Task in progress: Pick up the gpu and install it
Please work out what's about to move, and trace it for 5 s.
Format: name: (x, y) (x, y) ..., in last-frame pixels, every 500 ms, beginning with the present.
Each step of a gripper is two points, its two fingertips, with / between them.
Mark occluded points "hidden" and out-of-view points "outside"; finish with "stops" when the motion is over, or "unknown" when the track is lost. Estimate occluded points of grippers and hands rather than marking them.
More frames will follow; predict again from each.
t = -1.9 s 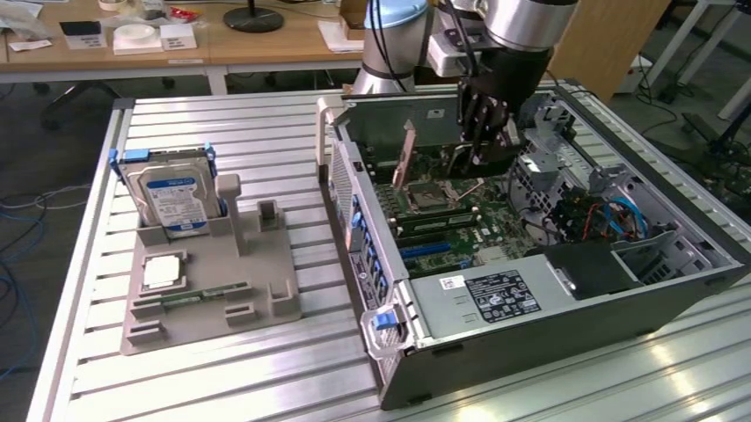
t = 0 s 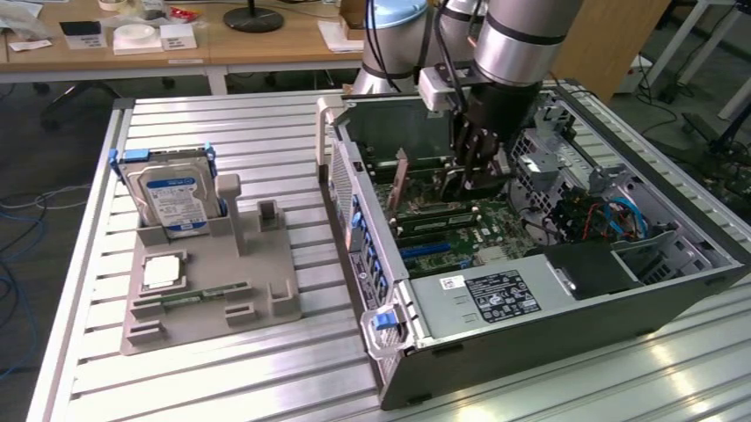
graphics card with metal bracket: (446, 188) (444, 195) (443, 203) (442, 211) (440, 215) (437, 220) (434, 224) (431, 229) (429, 232) stops
black robot gripper: (467, 188)/(466, 181) (465, 195)/(464, 188) (463, 203)/(461, 196) (460, 211)/(459, 204) (460, 216)/(459, 209) (458, 222)/(457, 215) (455, 227)/(454, 220) (451, 230)/(450, 223) (449, 234)/(448, 227) stops

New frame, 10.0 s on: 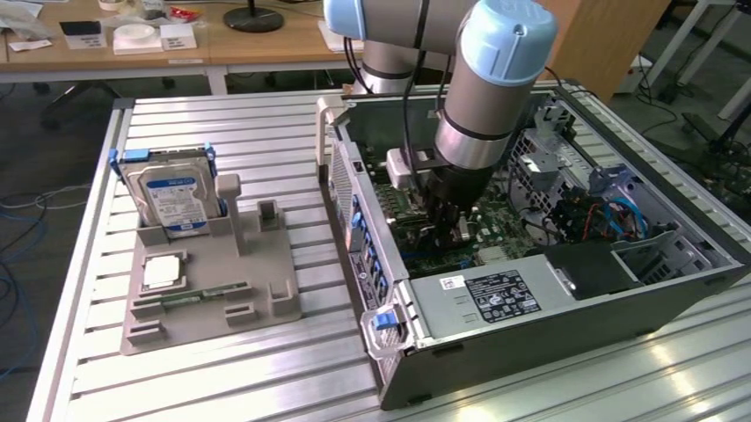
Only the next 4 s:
black robot gripper: (439, 244)/(438, 237) (439, 244)/(438, 237) (438, 245)/(437, 238) (438, 246)/(437, 239) (438, 247)/(437, 236) (439, 245)/(437, 232) (441, 235)/(439, 222) (444, 224)/(441, 211) (444, 220)/(442, 207)

